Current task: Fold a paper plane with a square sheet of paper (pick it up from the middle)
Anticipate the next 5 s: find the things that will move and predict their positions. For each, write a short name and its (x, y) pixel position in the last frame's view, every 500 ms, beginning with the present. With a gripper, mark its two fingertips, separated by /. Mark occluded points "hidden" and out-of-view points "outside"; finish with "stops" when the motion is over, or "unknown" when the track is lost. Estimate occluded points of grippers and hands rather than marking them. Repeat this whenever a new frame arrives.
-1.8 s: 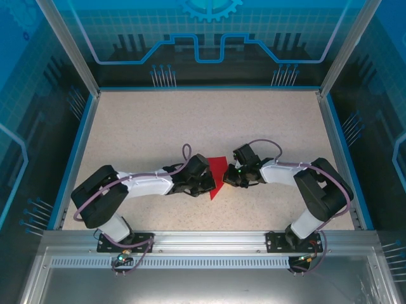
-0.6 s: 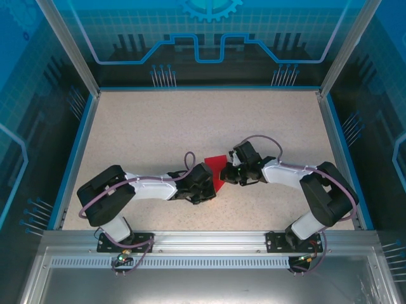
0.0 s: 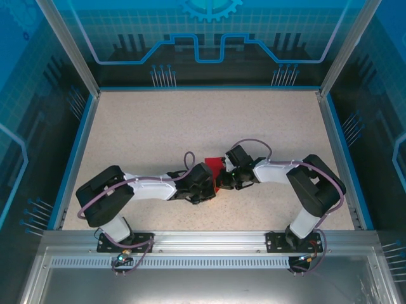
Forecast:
robot's left gripper: (213, 195)/(213, 195) (211, 195)/(211, 195) (210, 195)/(210, 195) (209, 195)/(209, 195) (214, 180)/(215, 180) (207, 181)/(207, 181) stops
robot's right gripper: (217, 186)/(217, 186) (216, 186)/(216, 186) (218, 184)/(218, 184) (235, 167)/(235, 167) (232, 175)/(238, 178) (225, 178)/(231, 181) (223, 177)/(229, 180) (222, 176)/(225, 178) stops

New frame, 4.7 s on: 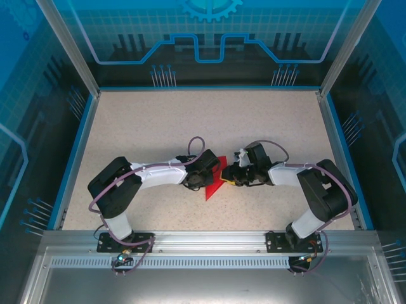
red folded paper: (214, 174) (218, 168) (222, 162) (226, 156) (228, 163) (231, 169) (231, 171) (231, 173) (232, 173) stops
robot's left gripper: (204, 181)/(204, 181) (205, 180)/(205, 180) (199, 175)/(206, 174) (183, 161)/(203, 157) (202, 167)/(220, 174) (216, 173)/(227, 183) (220, 178)/(226, 184) (222, 179)/(224, 181) (223, 181)/(224, 183) (222, 183)/(223, 184) (223, 186)/(224, 187)
robot's right gripper: (220, 177)/(224, 179) (220, 177)/(223, 179) (222, 177)/(222, 177) (227, 158)/(227, 158) (229, 167)/(229, 167) (232, 171)/(232, 171) (231, 172)/(231, 172) (229, 169)/(236, 177) (233, 168)/(241, 174) (233, 168)/(234, 170) (231, 165)/(239, 172)

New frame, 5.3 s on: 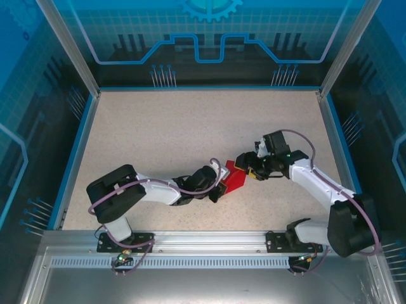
robot's left gripper: (224, 187)/(225, 187) (225, 186)/(226, 186) (225, 187)/(226, 187) (223, 188)/(224, 188) (222, 188)/(223, 188) (221, 188)/(224, 188) (214, 182)/(219, 182) (222, 182)/(224, 182) (223, 186)/(223, 186) stops
robot's right gripper: (236, 166)/(246, 172) (233, 175)/(240, 178) (231, 178)/(237, 180) (230, 177)/(236, 180) stops

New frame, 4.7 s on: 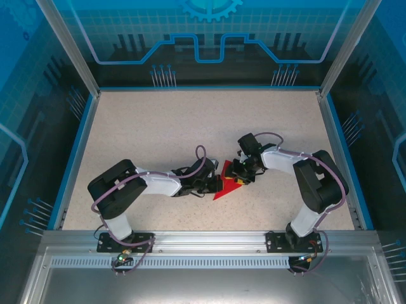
robot's right gripper: (227, 178)/(236, 182) (228, 179)/(236, 182) (228, 179)/(236, 182) (228, 180)/(236, 183) (228, 180)/(236, 183) (229, 172)/(237, 174) (228, 178)/(228, 179) (224, 179)/(224, 179) (224, 180)/(225, 180) (232, 169)/(232, 170) (228, 175)/(228, 175)

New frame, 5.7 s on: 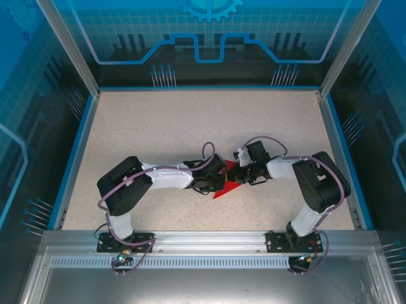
robot's left gripper: (219, 187)/(219, 187) (220, 187)/(220, 187) (220, 187)/(220, 187) (220, 187)/(220, 187) (219, 187)/(219, 186) (222, 182)/(225, 182) (223, 191)/(225, 190) (221, 192)/(224, 192) (219, 194)/(221, 194) (212, 201)/(213, 201) (225, 180)/(225, 180)
robot's right gripper: (227, 179)/(227, 179) (235, 167)/(236, 167) (249, 151)/(249, 151) (228, 170)/(228, 170) (227, 176)/(227, 176) stops

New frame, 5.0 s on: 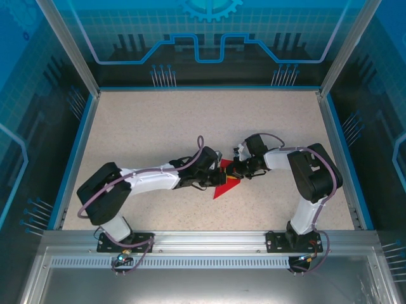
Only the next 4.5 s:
robot's left gripper: (225, 180)/(225, 180) (220, 190)/(220, 190) (218, 192)/(218, 192) (211, 195)/(212, 195) (215, 188)/(215, 188) (216, 194)/(216, 194) (214, 196)/(214, 196) (213, 196)/(213, 196) (217, 190)/(217, 190) (214, 193)/(214, 193)
robot's right gripper: (226, 176)/(226, 176) (224, 175)/(224, 175) (224, 175)/(224, 175) (224, 175)/(224, 175) (229, 178)/(229, 178) (229, 178)/(229, 178) (225, 179)/(225, 179) (220, 188)/(220, 188) stops

